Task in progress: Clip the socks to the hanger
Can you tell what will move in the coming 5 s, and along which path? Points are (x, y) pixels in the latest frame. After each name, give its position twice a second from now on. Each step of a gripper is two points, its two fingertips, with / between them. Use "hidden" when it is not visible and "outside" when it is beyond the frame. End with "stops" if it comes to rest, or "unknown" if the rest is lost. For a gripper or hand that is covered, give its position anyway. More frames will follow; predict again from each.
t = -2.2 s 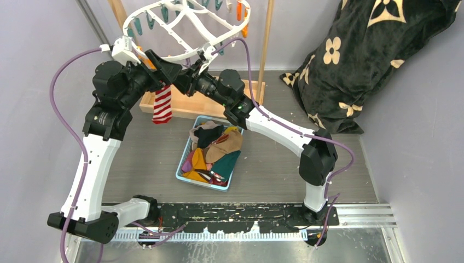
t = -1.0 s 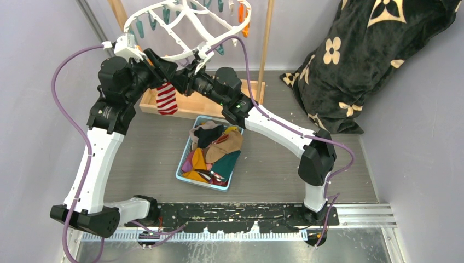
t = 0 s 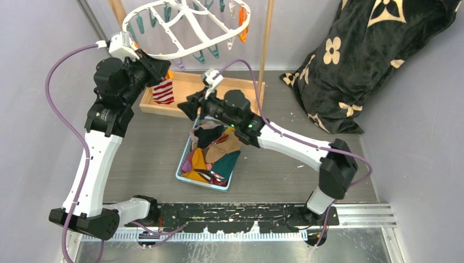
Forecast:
mustard yellow sock: (199, 168) (199, 168) (199, 168) (199, 168) (199, 168) (199, 167) (200, 160) (202, 154) (200, 155) (199, 155) (209, 141)
robot's right gripper: (179, 104)/(187, 97) (208, 129)/(217, 123) (200, 161)/(207, 152) (191, 162)/(196, 157) (192, 161)/(200, 153) (191, 162)/(198, 156) (197, 150)/(197, 150) (218, 128)/(218, 128) (224, 131)/(234, 127) (213, 156)/(220, 137) (213, 169)/(211, 152)

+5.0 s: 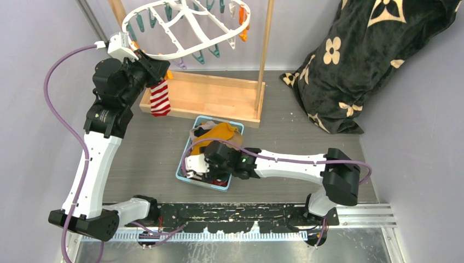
mustard yellow sock: (209, 141) (209, 142) (209, 142) (210, 141) (212, 128) (214, 131) (212, 132) stops
robot's right gripper: (214, 168)/(213, 151) (209, 171)/(203, 158) (200, 168)/(198, 161) (200, 160)/(200, 160) (213, 127)/(213, 127) (218, 143)/(221, 134) (218, 145)/(218, 134) (219, 155)/(217, 144) (221, 144)/(217, 133) (212, 149)/(206, 142) (208, 151)/(203, 146)

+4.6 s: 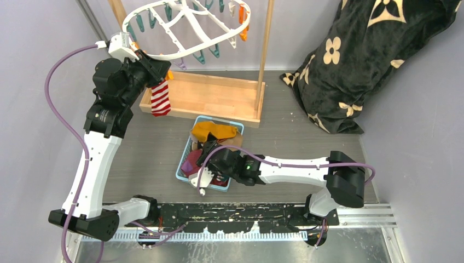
mustard yellow sock: (210, 133) (210, 133) (208, 134) (207, 133) (207, 133) (207, 134) (212, 136) (234, 143) (240, 153) stops
robot's right gripper: (211, 150)/(205, 143) (206, 149)/(205, 148) (202, 115)/(202, 115) (204, 134)/(210, 117) (212, 145)/(220, 131) (210, 135)/(215, 126) (220, 123)/(220, 123) (241, 137)/(241, 136) (242, 143)/(247, 132) (233, 147)/(238, 134) (228, 145)/(230, 135)

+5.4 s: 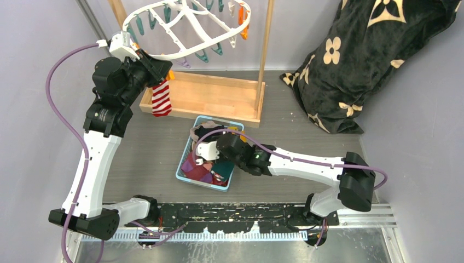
mustard yellow sock: (239, 142) (238, 141) (237, 139) (231, 137) (209, 125) (186, 113) (181, 111) (185, 112) (183, 112) stops
robot's left gripper: (167, 63)/(170, 63) (167, 64)/(170, 63) (167, 64)/(170, 63) (168, 64)/(170, 63) (168, 64)/(171, 63) (165, 63)/(168, 62) (164, 63)/(167, 61) (164, 63)/(167, 61) (164, 63)/(167, 61) (164, 63)/(167, 62) (158, 64)/(168, 60)
robot's right gripper: (226, 144)/(226, 134) (226, 144)/(225, 134) (219, 133)/(219, 133) (212, 99)/(212, 99) (192, 98)/(192, 98) (175, 87)/(175, 87) (172, 84)/(172, 84) (170, 83)/(170, 83) (167, 81)/(167, 81) (165, 81)/(165, 81) (163, 82)/(164, 81)

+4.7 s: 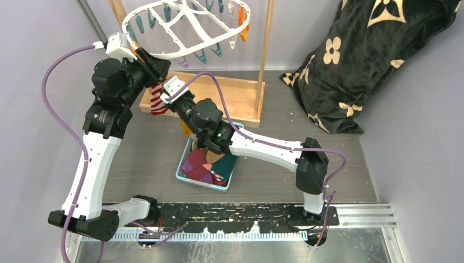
red and white striped sock: (158, 94) (162, 97) (175, 90) (161, 102) (176, 97) (177, 98) (173, 101) (174, 95) (154, 90) (159, 85) (156, 89)
mustard yellow sock: (181, 110) (180, 111) (196, 99) (184, 99) (189, 99) (189, 100) (188, 100) (191, 100) (172, 98) stops
robot's left gripper: (160, 64)/(169, 61) (156, 64)/(166, 60) (159, 65)/(164, 63) (168, 73)/(173, 72) (168, 74)/(173, 73) (170, 75)/(174, 74) (172, 76)/(176, 74) (164, 75)/(169, 73) (171, 79)/(177, 78) (174, 73)/(180, 72) (170, 68)/(176, 67)
robot's right gripper: (164, 81)/(164, 81) (158, 87)/(167, 80) (194, 72)/(206, 65) (201, 78)/(211, 69) (194, 76)/(204, 68) (195, 66)/(197, 64) (186, 77)/(187, 77) (166, 82)/(170, 77) (203, 83)/(211, 76) (188, 86)/(196, 80) (178, 72)/(186, 66)

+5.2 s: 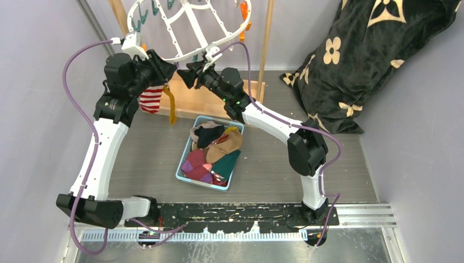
white round clip hanger: (189, 20) (189, 20) (188, 23) (186, 26) (185, 26) (183, 26) (180, 26) (183, 26) (178, 26) (181, 25) (185, 25)
red and white striped sock: (151, 92) (162, 91) (160, 93) (160, 94) (153, 97) (152, 98) (156, 91) (155, 96) (155, 90) (156, 95) (159, 97)
mustard yellow sock: (170, 98) (183, 100) (178, 97) (179, 101) (174, 103) (173, 102) (177, 98) (174, 103) (177, 98) (175, 101) (181, 102)
robot's left gripper: (169, 67)/(175, 66) (169, 67)/(175, 65) (169, 67)/(175, 66) (174, 69)/(184, 68) (175, 61)/(185, 61) (176, 60)/(185, 61) (172, 62)/(181, 62) (175, 62)/(184, 62) (178, 63)/(187, 63) (180, 62)/(185, 62) (177, 58)/(182, 58)
robot's right gripper: (177, 71)/(185, 65) (173, 73)/(179, 67) (176, 72)/(180, 69) (173, 69)/(177, 66) (170, 73)/(174, 70) (170, 74)/(173, 72) (170, 74)/(173, 71) (171, 74)/(174, 71) (170, 73)/(174, 71) (170, 73)/(173, 70) (163, 89)/(174, 77)

